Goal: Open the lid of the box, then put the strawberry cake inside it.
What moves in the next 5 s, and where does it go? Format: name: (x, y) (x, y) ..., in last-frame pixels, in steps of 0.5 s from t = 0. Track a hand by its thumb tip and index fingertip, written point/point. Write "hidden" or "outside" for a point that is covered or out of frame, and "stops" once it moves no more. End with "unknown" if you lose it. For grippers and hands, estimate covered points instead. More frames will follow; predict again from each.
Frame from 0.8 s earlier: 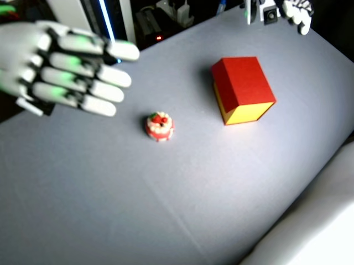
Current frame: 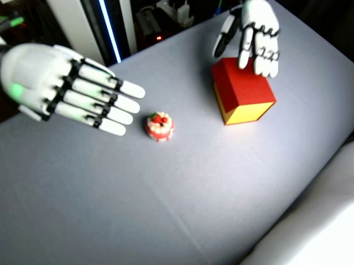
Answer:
red and yellow lidded box: (243, 91) (244, 92) (245, 94) (251, 97) (257, 98) (268, 96) (263, 99) (257, 103) stops
left robot hand: (114, 77)/(144, 93) (117, 81)/(146, 99) (117, 83)/(146, 101) (117, 84)/(146, 102) (116, 84)/(145, 104) (116, 85)/(144, 105) (118, 85)/(148, 104) (134, 96)/(167, 108) (152, 112)/(180, 118) (157, 120)/(170, 130) (186, 97)/(203, 103)
right robot hand: (215, 56)/(242, 68) (213, 72)/(239, 88) (215, 75)/(242, 90) (233, 63)/(273, 76) (256, 51)/(313, 66) (292, 52)/(346, 61) (298, 60)/(350, 61) (273, 54)/(315, 57) (251, 43)/(278, 48) (249, 37)/(273, 42) (246, 36)/(267, 43)

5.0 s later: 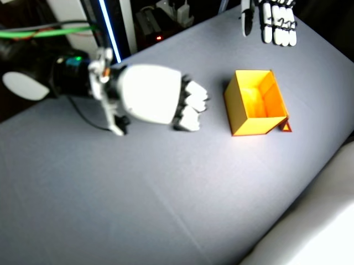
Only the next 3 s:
small strawberry cake: hidden (227, 98) (243, 93) (257, 90) (262, 98) (266, 103) (261, 109)
left robot hand: (186, 97)/(203, 103) (235, 84)/(257, 84) (250, 81)/(272, 81) (263, 81)/(282, 81) (264, 88)/(281, 86) (263, 89)/(288, 84) (262, 87)/(297, 79)
right robot hand: (246, 36)/(267, 43) (237, 40)/(256, 52) (233, 44)/(252, 57) (230, 47)/(249, 62) (229, 49)/(247, 63) (230, 50)/(248, 64) (231, 50)/(251, 64)

